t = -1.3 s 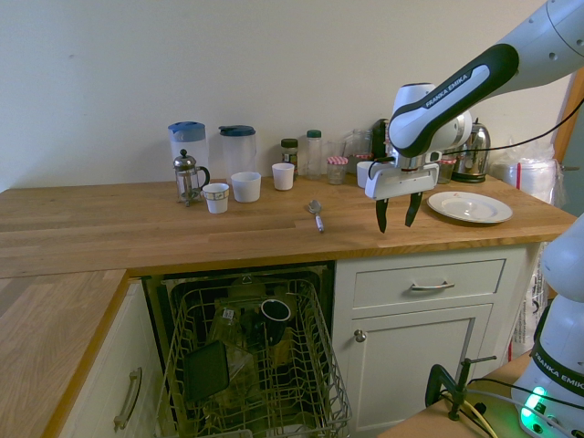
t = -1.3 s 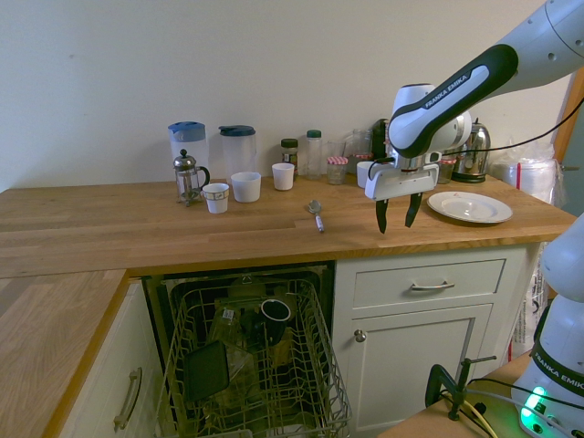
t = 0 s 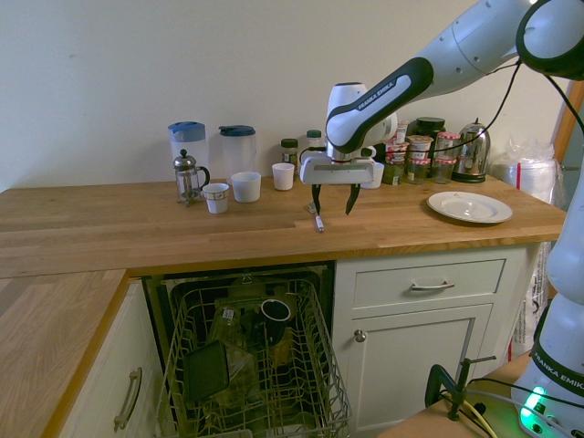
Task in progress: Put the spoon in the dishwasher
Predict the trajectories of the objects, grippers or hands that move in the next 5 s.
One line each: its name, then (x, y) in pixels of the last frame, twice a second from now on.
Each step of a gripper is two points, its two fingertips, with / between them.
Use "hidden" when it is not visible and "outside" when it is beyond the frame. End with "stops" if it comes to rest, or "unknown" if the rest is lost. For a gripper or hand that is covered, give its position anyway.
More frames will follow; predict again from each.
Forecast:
white-handled spoon: (317, 215) (317, 215) (317, 215) (317, 215) (317, 215) (319, 215) (322, 212) (318, 201) (307, 214) (303, 228) (301, 280)
black-fingered robot gripper: (318, 214)/(347, 214) (309, 217)/(337, 218) (307, 217)/(334, 218) (308, 217)/(333, 218) (313, 217)/(328, 218) (317, 217)/(325, 217) (320, 214)/(324, 214) (316, 203)/(320, 203) (305, 216)/(310, 216) (301, 230)/(306, 230) (299, 281)/(304, 281)

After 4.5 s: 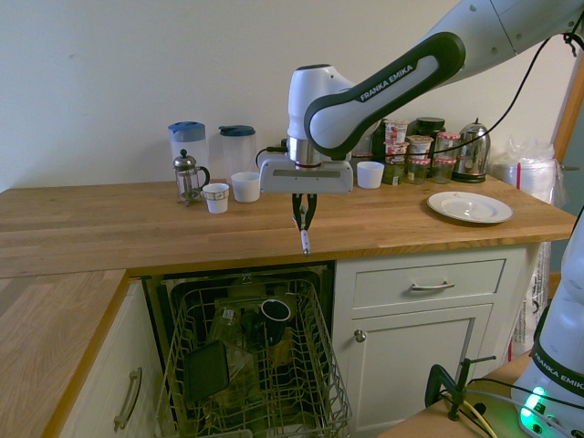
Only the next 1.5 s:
white-handled spoon: (303, 229) (301, 283) (299, 338) (297, 362)
black-fingered robot gripper: (301, 231)/(306, 231) (298, 285)/(303, 284) (296, 339)/(301, 338) (294, 363)/(299, 362)

